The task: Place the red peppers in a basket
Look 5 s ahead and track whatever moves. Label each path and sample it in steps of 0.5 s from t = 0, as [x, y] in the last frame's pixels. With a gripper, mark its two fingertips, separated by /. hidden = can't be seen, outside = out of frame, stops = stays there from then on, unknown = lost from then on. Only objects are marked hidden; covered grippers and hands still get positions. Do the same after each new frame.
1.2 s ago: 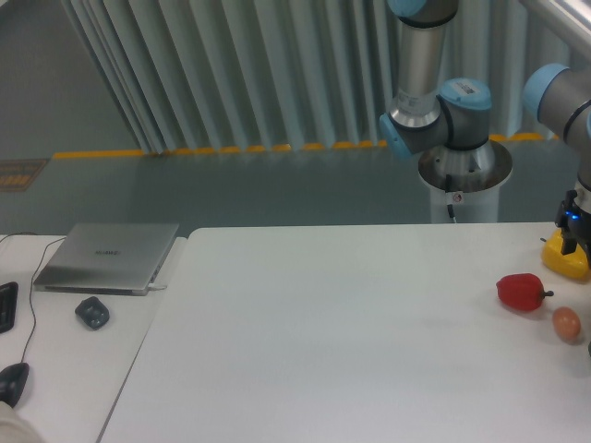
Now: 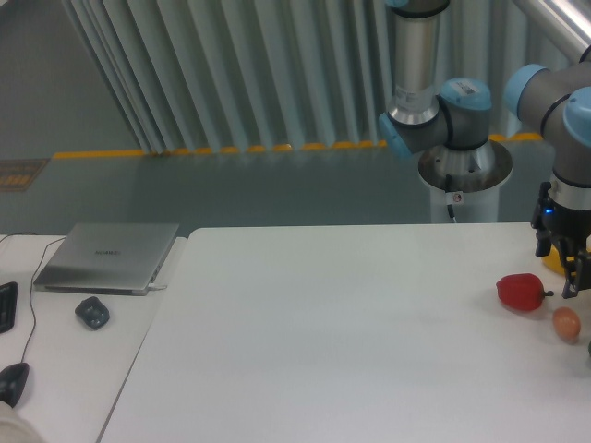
red bell pepper: [521, 292] [521, 292] [521, 292] [521, 292] [521, 292] [521, 292] [521, 292] [523, 293] [538, 280] [557, 268] hidden
gripper: [568, 294]/[541, 257] [552, 296]/[541, 256] [530, 291]/[534, 249] [522, 299]/[528, 256] [528, 307]/[534, 263] [527, 313]/[532, 269] [528, 314]/[534, 271] [528, 308]/[530, 279] [537, 300]/[538, 271] outside outside

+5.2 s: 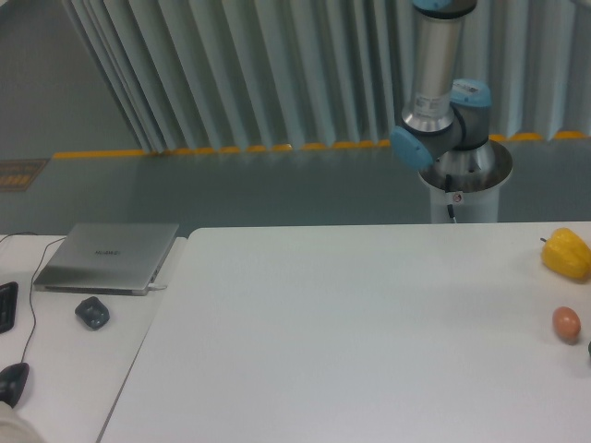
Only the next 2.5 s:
gripper: outside outside outside outside outside outside/[589, 250]

